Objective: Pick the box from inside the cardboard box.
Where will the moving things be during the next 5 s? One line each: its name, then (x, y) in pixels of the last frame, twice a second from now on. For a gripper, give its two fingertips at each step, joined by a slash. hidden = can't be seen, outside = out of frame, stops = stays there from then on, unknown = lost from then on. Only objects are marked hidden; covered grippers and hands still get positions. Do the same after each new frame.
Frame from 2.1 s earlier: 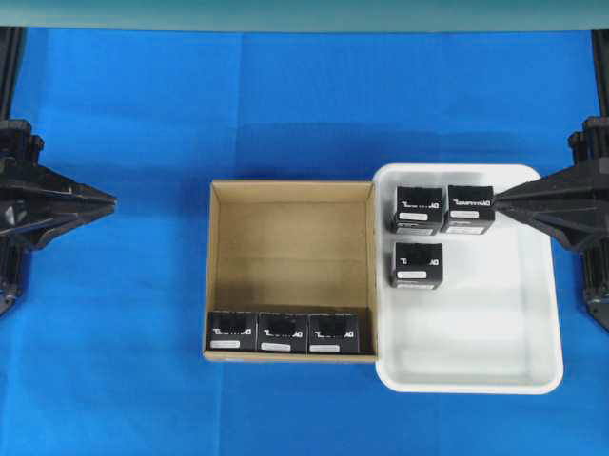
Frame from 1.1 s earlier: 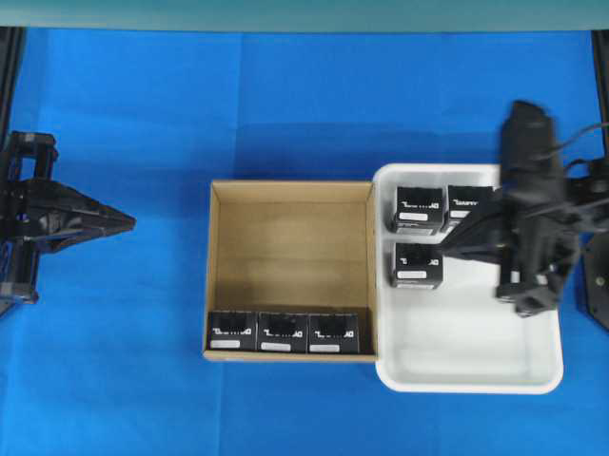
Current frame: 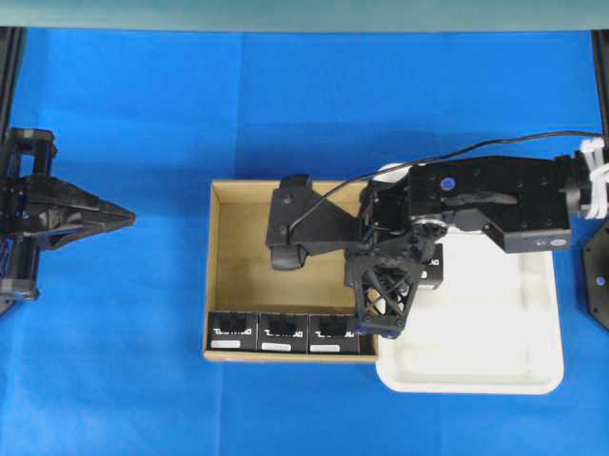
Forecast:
small black box with white label: (334, 333) (334, 333) (334, 333) (334, 333) (334, 333) (334, 333) (334, 333) (334, 333) (334, 301) (335, 270) (336, 254)
right gripper: (357, 256)/(358, 296) (346, 263)/(346, 306) (338, 278)/(336, 318) (333, 297)/(330, 333) (334, 308)/(331, 346) (333, 309)/(330, 348) (333, 313)/(329, 351) (334, 311)/(330, 348) (335, 281)/(331, 316) (336, 250)/(332, 282) (339, 228)/(336, 260)

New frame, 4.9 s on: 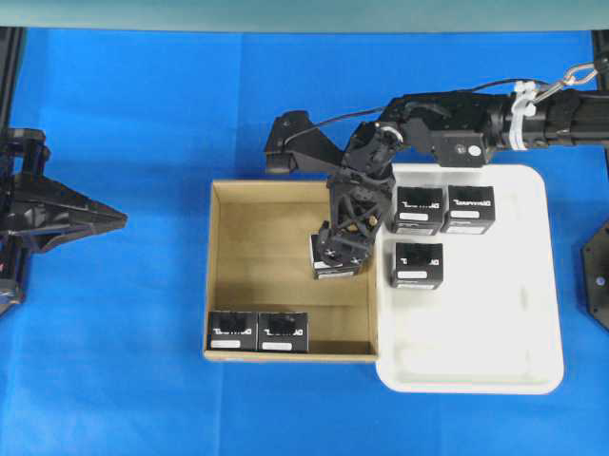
small black box with white label: (336, 255) (337, 252) (338, 251) (338, 251) (338, 251) (338, 251) (338, 251) (338, 251) (339, 243) (347, 206) (386, 178)
left gripper: (127, 218)/(127, 223) (125, 216)/(125, 223) (123, 216)/(123, 222) (123, 216)/(123, 222) (121, 215)/(121, 221) (120, 215)/(120, 221) (120, 216)/(120, 223) (119, 218)/(119, 225) (118, 219)/(118, 226) (115, 217)/(115, 224) (113, 217)/(113, 223)
right gripper: (336, 234)/(333, 265) (353, 204)/(350, 239) (368, 182)/(365, 219) (378, 169)/(376, 207) (349, 209)/(350, 250) (343, 223)/(346, 269) (341, 226)/(345, 269) (340, 229)/(343, 270) (341, 224)/(344, 262) (352, 188)/(354, 223) (393, 158)/(394, 195)

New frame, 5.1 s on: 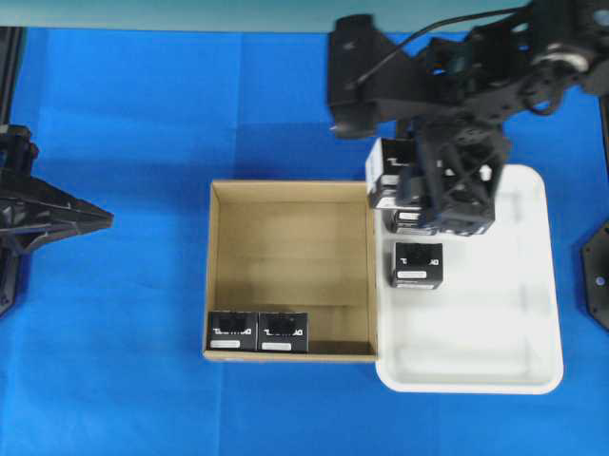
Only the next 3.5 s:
small black box with white label: (397, 174) (476, 182) (495, 230) (486, 244) (477, 256) (472, 264) stops
right gripper: (404, 154)/(405, 192) (483, 163)/(482, 200) (500, 212)/(498, 248) (490, 226)/(488, 261) (479, 238)/(478, 274) (474, 247)/(473, 279) (477, 250)/(476, 271) (479, 253)/(479, 263)

